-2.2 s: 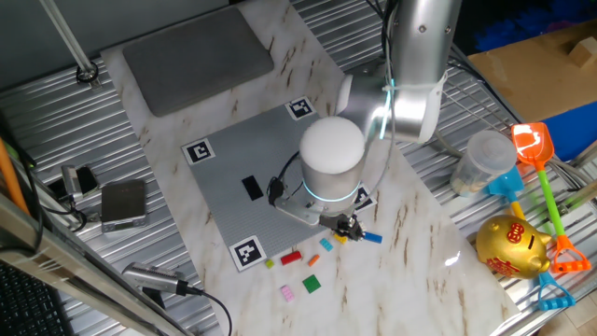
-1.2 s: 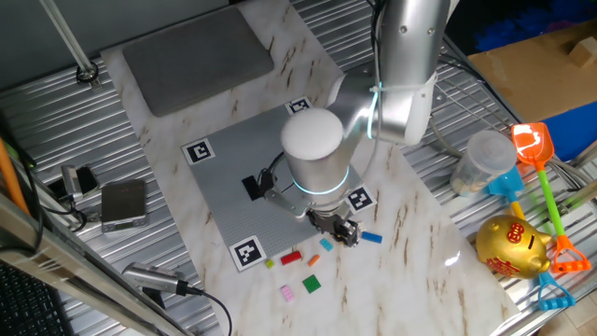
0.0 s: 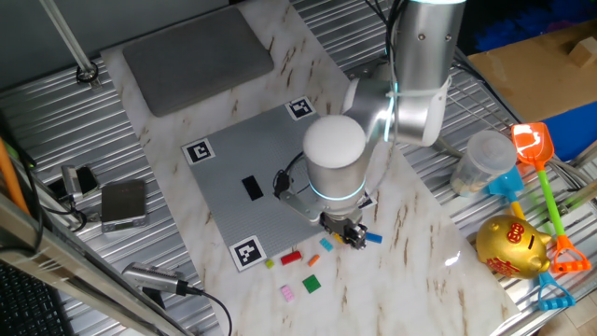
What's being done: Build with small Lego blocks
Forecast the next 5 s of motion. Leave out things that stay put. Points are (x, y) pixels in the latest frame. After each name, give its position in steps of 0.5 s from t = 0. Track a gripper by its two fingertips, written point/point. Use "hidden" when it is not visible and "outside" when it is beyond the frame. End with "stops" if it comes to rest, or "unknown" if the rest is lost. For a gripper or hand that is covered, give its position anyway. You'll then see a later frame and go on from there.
yellow Lego brick: (340, 237) (340, 237) (341, 237) (337, 235) (323, 231) (313, 229) (304, 229) (295, 228) (291, 228) (287, 224) (277, 212)
gripper: (353, 245)/(333, 232) (352, 242)/(338, 234) (349, 241)/(340, 235) (346, 239)/(337, 234) (334, 234)/(324, 229) (310, 229)/(299, 226) (298, 229)/(287, 227) (298, 229)/(287, 227) (298, 229)/(287, 227) (297, 227)/(286, 225) (281, 207)/(270, 208)

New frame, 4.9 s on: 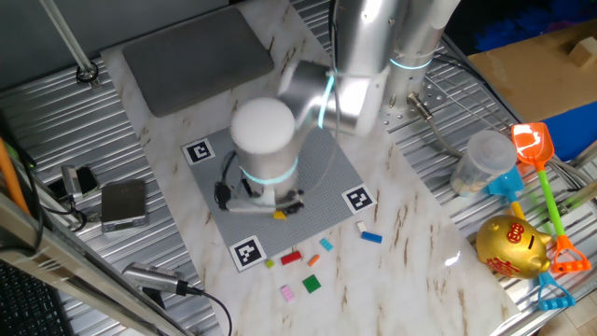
yellow Lego brick: (280, 215) (268, 200) (267, 202) (258, 194) (247, 186) (242, 183) (243, 181) stops
gripper: (284, 211)/(273, 211) (273, 198)/(262, 200) (272, 200)/(261, 202) (269, 197)/(258, 198) (251, 184)/(240, 186) (245, 180)/(235, 184) (246, 178)/(237, 183) stops

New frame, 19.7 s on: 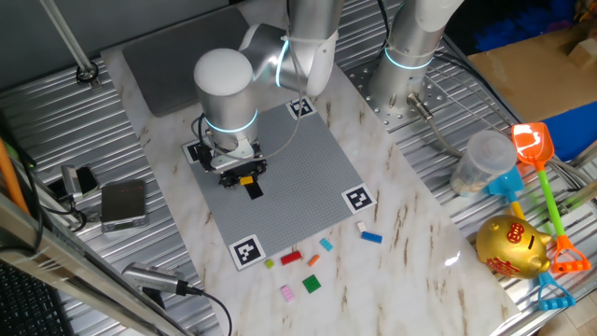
gripper: (255, 179)/(235, 187) (259, 178)/(237, 186) (255, 176)/(239, 181) (250, 177)/(244, 177) (247, 181)/(247, 181) (247, 190)/(247, 190) (250, 187)/(250, 187) (251, 186)/(251, 186) stops

